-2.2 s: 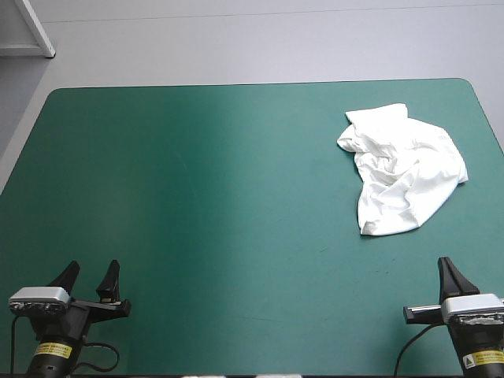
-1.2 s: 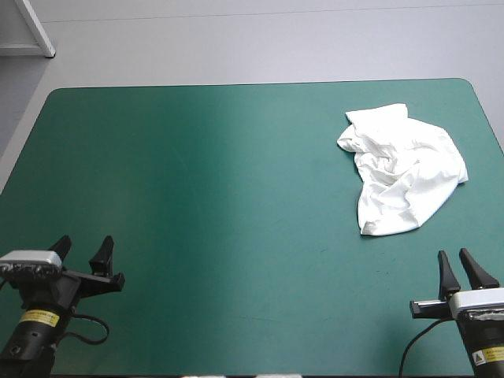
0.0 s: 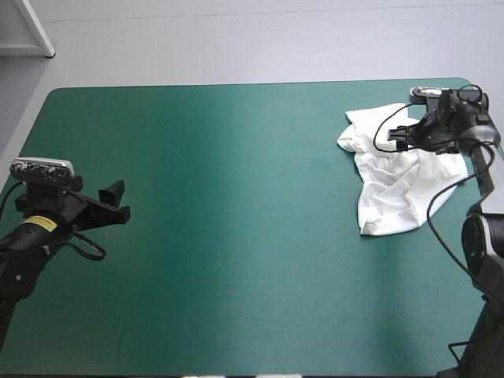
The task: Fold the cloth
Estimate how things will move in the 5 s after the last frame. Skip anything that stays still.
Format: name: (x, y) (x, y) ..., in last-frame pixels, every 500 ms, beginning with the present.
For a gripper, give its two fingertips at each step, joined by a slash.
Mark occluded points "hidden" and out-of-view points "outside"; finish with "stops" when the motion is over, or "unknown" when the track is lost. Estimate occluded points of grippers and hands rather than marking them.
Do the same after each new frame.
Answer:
white T-shirt: (402, 167) (401, 168) (366, 163) (295, 192) (223, 234) stops
left gripper: (77, 178)/(121, 181) (74, 180)/(119, 185) (75, 183)/(120, 189) (74, 184)/(118, 189) (74, 186)/(117, 191) (77, 207)/(117, 212) (80, 227)/(116, 234) (91, 241)/(123, 247) (127, 232)/(142, 235) (135, 227)/(139, 229) (125, 221)/(128, 222)
right gripper: (402, 146)/(430, 146) (407, 155)/(419, 155) (372, 150)/(378, 150) (293, 180)/(298, 179) (215, 226)/(220, 224) (249, 235)/(262, 228) (285, 243)/(306, 232) (316, 251)/(344, 237) (325, 266)/(353, 250) (327, 277)/(353, 258) (318, 272)/(340, 254)

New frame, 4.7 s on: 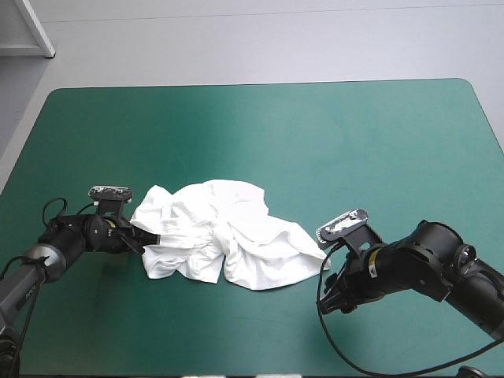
white T-shirt: (224, 234) (221, 233) (217, 233) (213, 231) (189, 196) (238, 130) (229, 130) (205, 188) (218, 199) (225, 218) (225, 219)
left gripper: (132, 225)/(135, 227) (119, 217)/(122, 219) (109, 210)/(112, 211) (104, 202)/(107, 203) (69, 128)/(74, 130) outside outside (6, 0)/(12, 0) (91, 49)/(95, 51) (115, 82)/(141, 83) (66, 71)/(102, 79)
right gripper: (328, 280)/(351, 260) (311, 267)/(332, 251) (302, 253)/(316, 243) (302, 241)/(307, 238) (341, 125)/(346, 122) (446, 6)/(451, 4) outside (331, 0)/(336, 0) (315, 40)/(320, 39) (300, 60)/(316, 58) (297, 68)/(325, 62)

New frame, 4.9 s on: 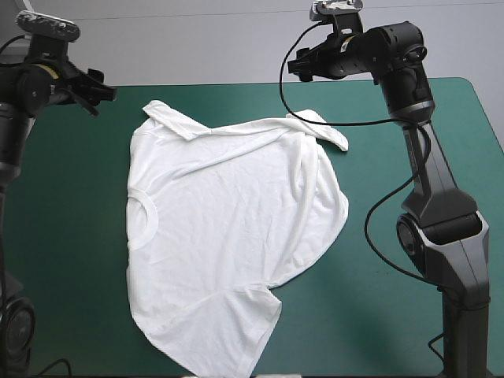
white T-shirt: (225, 219) (225, 219) (225, 219) (225, 219) (225, 219) (225, 219) (223, 217) (223, 217) (223, 217) (226, 186) (201, 112)
left gripper: (65, 66)/(101, 74) (73, 102)/(106, 107) (81, 139)/(112, 139) (104, 151)/(129, 148) (124, 161)/(139, 157) (131, 170)/(136, 169) (130, 164)/(134, 164) (130, 164)/(134, 164) (130, 164)/(134, 164) (120, 108)/(124, 109) (75, 16)/(80, 18)
right gripper: (300, 54)/(329, 49) (276, 153)/(301, 142) (251, 253)/(272, 234) (232, 307)/(251, 283) (213, 336)/(231, 310) (193, 346)/(209, 322) (180, 360)/(192, 338) (181, 366)/(189, 348) (184, 359)/(188, 353) (182, 244)/(185, 240) (259, 78)/(263, 75)

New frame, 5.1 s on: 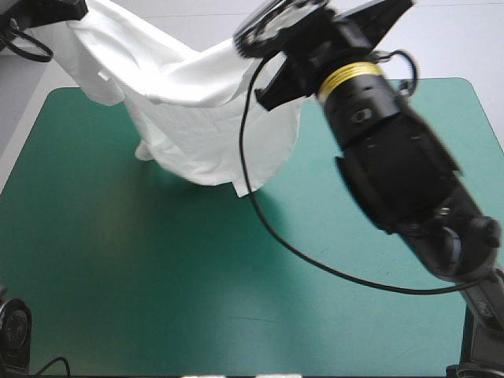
white T-shirt: (197, 100) (207, 101) (216, 103) (218, 127) (240, 126) (235, 146) (236, 149) (236, 151) stops
left gripper: (68, 2)/(72, 3) (43, 1)/(48, 2) (21, 0)/(27, 0) (81, 2)/(86, 5) (132, 22)/(138, 23) (142, 60)/(158, 60) (127, 87)/(145, 86) (111, 114)/(132, 111) (105, 143)/(126, 139) (127, 177)/(140, 174) (147, 207)/(151, 205)
right gripper: (272, 52)/(277, 49) (306, 26)/(312, 24) (339, 0)/(345, 0) (339, 0)/(345, 0) (346, 13)/(354, 14) (325, 57)/(342, 61) (336, 91)/(357, 92) (346, 125)/(372, 123) (353, 155)/(379, 154) (350, 174)/(366, 185) (345, 191)/(352, 214)

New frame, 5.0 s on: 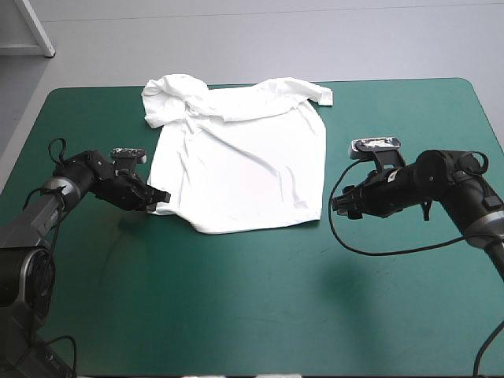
white T-shirt: (238, 153) (236, 150) (234, 149) (231, 136) (223, 126) (215, 116) (212, 109) (219, 103) (228, 32) (241, 73) (246, 130)
left gripper: (147, 209)/(152, 207) (137, 180)/(141, 181) (133, 176)/(137, 177) (127, 159)/(131, 160) (80, 72)/(85, 73) (41, 0)/(46, 2) outside outside outside outside (141, 163)/(145, 163)
right gripper: (346, 191)/(354, 215) (323, 187)/(327, 207) (309, 202)/(310, 207) (312, 165)/(314, 168) (333, 74)/(337, 76) (362, 0)/(367, 0) (409, 0)/(416, 0) outside outside outside (332, 146)/(337, 145)

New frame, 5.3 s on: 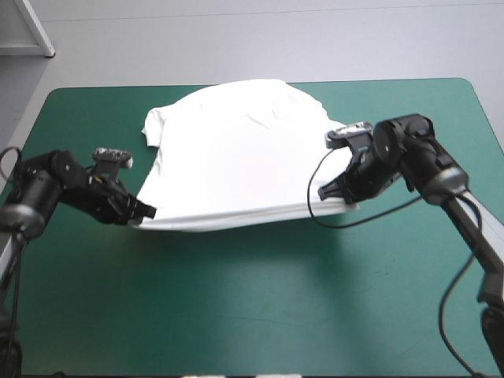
white T-shirt: (243, 158) (239, 203) (234, 222) (233, 224) (233, 224) (233, 224) (233, 224) (234, 223) (235, 223) (235, 221) (234, 203)
left gripper: (133, 221)/(137, 221) (106, 273)/(110, 275) (95, 307)/(112, 283) (78, 241)/(107, 227) (70, 189)/(102, 183) (92, 259)/(115, 243) (109, 310)/(128, 302) (120, 304)/(132, 299) (126, 292)/(131, 291) (127, 289)/(131, 287) (117, 254)/(121, 253)
right gripper: (348, 202)/(353, 200) (365, 287)/(369, 288) (366, 280)/(379, 305) (360, 231)/(382, 246) (359, 198)/(384, 205) (363, 249)/(378, 279) (361, 290)/(377, 319) (354, 287)/(369, 316) (338, 278)/(351, 304) (318, 300)/(326, 312) (319, 272)/(323, 274)

